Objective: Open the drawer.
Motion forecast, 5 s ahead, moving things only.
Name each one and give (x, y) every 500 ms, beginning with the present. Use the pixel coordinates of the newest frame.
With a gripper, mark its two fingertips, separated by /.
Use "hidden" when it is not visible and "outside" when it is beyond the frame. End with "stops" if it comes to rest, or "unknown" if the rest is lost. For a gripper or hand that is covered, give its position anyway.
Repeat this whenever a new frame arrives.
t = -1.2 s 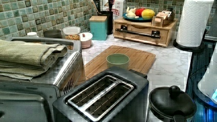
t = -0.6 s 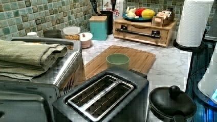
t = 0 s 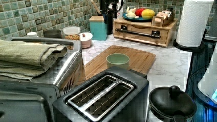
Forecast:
wooden drawer with black handle: (140, 33) (140, 33) (140, 33) (140, 33) (140, 33) (140, 33) (140, 33) (140, 33) (139, 34) (136, 37) (133, 40)
black robot gripper: (106, 23)/(115, 19) (117, 24)/(124, 19) (120, 26)/(128, 21) (124, 29)/(131, 23) (126, 34)/(134, 28) (125, 37)/(132, 31) (126, 42)/(133, 36) (126, 43)/(134, 37) (122, 44)/(132, 39) (114, 50)/(125, 45) (108, 55)/(120, 50)

